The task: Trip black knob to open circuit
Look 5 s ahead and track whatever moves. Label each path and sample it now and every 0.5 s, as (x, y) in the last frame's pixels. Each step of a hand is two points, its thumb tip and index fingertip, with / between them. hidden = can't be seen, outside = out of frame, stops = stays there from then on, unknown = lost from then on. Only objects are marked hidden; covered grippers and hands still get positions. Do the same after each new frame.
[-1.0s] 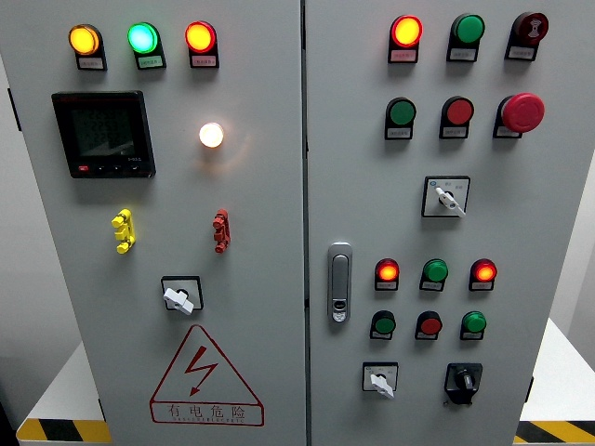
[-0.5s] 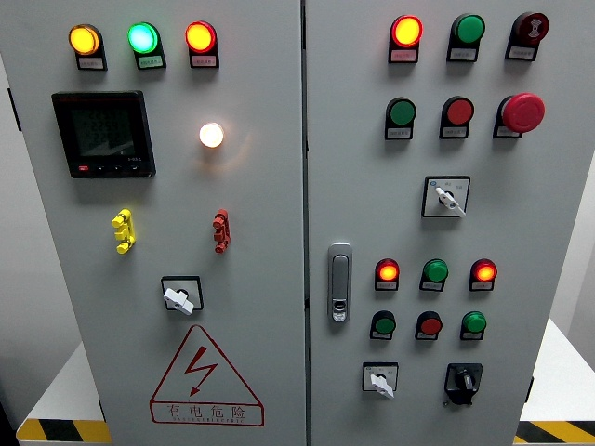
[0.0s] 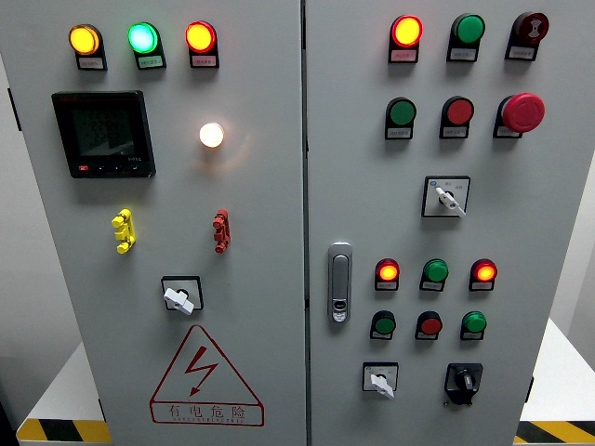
right robot hand: outside outside outside outside outside outside (511, 444)/(518, 435) (496, 444)/(501, 413) (480, 442)/(482, 404) (473, 438)/(476, 400) (467, 434)/(471, 397)

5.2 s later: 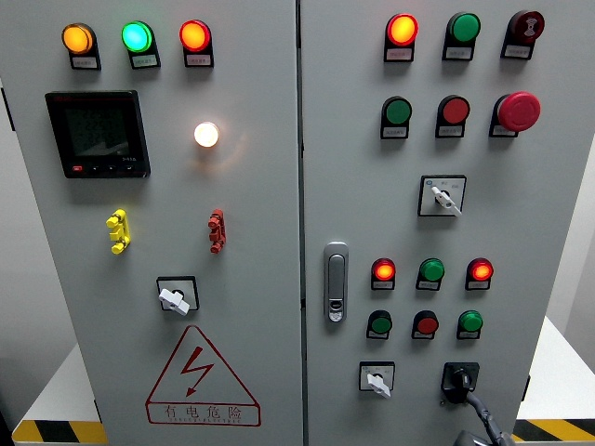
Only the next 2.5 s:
right robot hand: (464, 433)/(470, 396) (457, 434)/(463, 397) (452, 436)/(458, 399) (458, 436)/(463, 400) (467, 442)/(471, 402) (477, 444)/(480, 409)

